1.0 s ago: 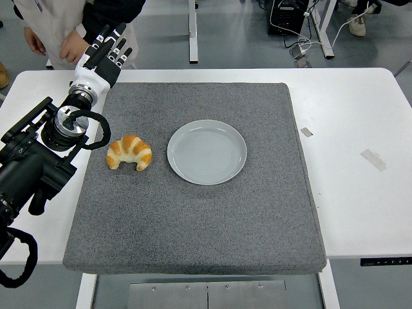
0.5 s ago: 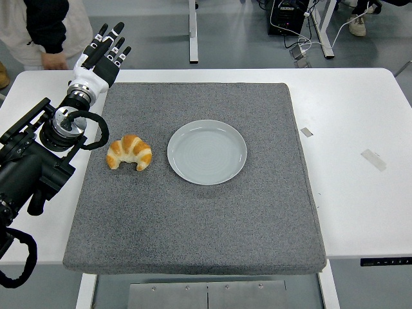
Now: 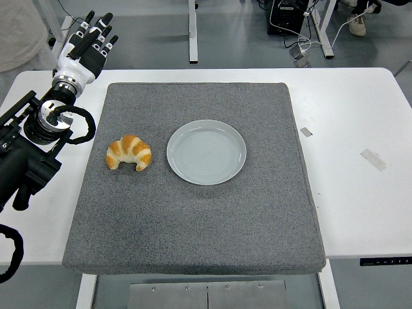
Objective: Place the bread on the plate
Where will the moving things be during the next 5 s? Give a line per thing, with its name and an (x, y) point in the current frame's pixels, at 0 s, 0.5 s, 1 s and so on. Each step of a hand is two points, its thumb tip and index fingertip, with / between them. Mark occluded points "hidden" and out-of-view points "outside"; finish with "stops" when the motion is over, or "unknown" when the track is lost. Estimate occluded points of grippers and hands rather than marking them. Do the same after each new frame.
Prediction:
croissant bread: (129, 152) (129, 152) (129, 152) (129, 152) (129, 152) (129, 152) (129, 154) (130, 147) (135, 126) (151, 86) (179, 73)
black and white robot hand: (110, 15)/(93, 12) (128, 41)/(123, 7) (137, 109)/(156, 59) (131, 149)/(162, 103) (125, 159)/(157, 119) (125, 163)/(155, 128) (125, 166)/(150, 141) (129, 154)/(148, 136) (135, 131)/(152, 114) (151, 91)/(169, 73) (179, 79)/(199, 61)

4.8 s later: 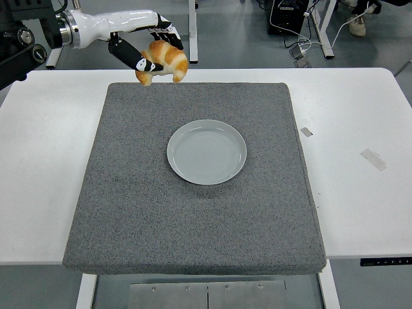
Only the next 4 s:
croissant bread: (162, 62) (201, 88) (211, 115) (213, 138) (207, 149) stops
black and white robot hand: (162, 68)/(182, 48) (202, 94)/(222, 78) (212, 121)/(232, 107) (213, 143)/(233, 130) (207, 153)/(228, 139) (209, 153)/(235, 127) (211, 126)/(230, 86) (187, 36)/(165, 16) (133, 30)/(118, 38)

